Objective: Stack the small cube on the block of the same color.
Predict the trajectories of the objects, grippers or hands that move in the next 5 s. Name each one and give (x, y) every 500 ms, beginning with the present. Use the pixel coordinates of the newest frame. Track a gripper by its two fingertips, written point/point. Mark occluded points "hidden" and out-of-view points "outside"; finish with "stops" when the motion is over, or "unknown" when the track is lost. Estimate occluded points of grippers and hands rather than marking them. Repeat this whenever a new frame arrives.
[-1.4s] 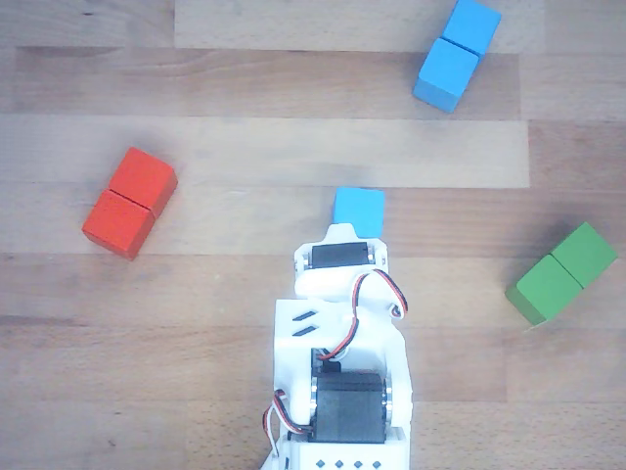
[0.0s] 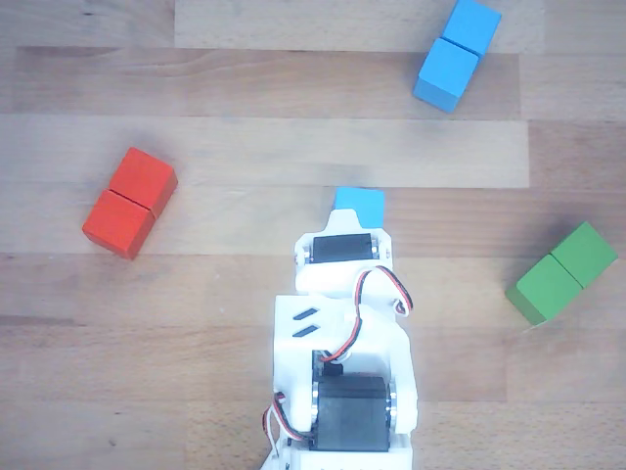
white robot gripper: (342, 221)/(342, 231) (348, 192)/(348, 202) (351, 179)/(351, 193) (354, 176)/(354, 202) (366, 170)/(364, 229) (365, 176)/(363, 241) (365, 175)/(363, 241) (366, 172)/(364, 239) (365, 186)/(363, 248) (364, 193)/(362, 242) (370, 176)/(367, 217)

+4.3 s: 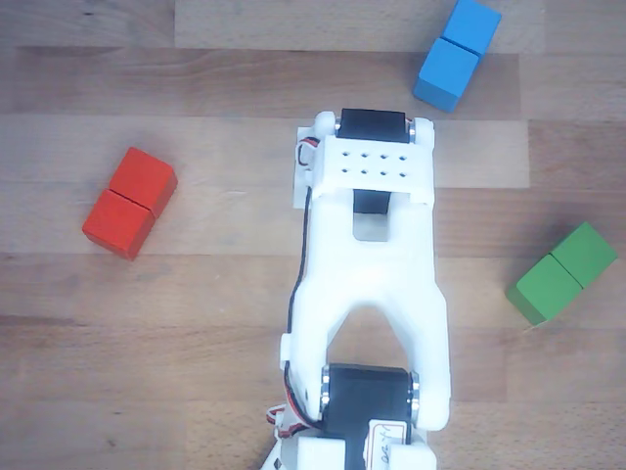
white robot gripper: (364, 190)/(362, 245) (364, 197)/(362, 238) (379, 144)/(376, 187) (441, 72)/(433, 114) (465, 48)/(456, 89) (475, 47)/(465, 86) (472, 46)/(462, 85) (462, 39)/(454, 81) (462, 29)/(453, 83) (481, 22)/(469, 80) (559, 62)/(532, 114)

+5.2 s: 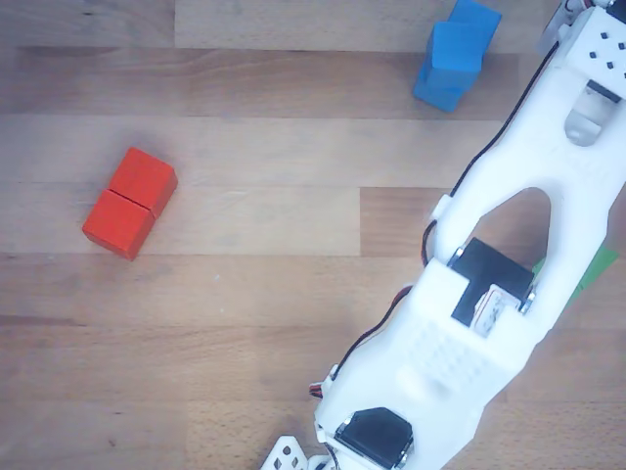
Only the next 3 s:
white robot gripper: (590, 78)/(558, 127) (483, 121)/(464, 178) (373, 190)/(372, 221) (350, 214)/(351, 228) (349, 224)/(350, 235) stops

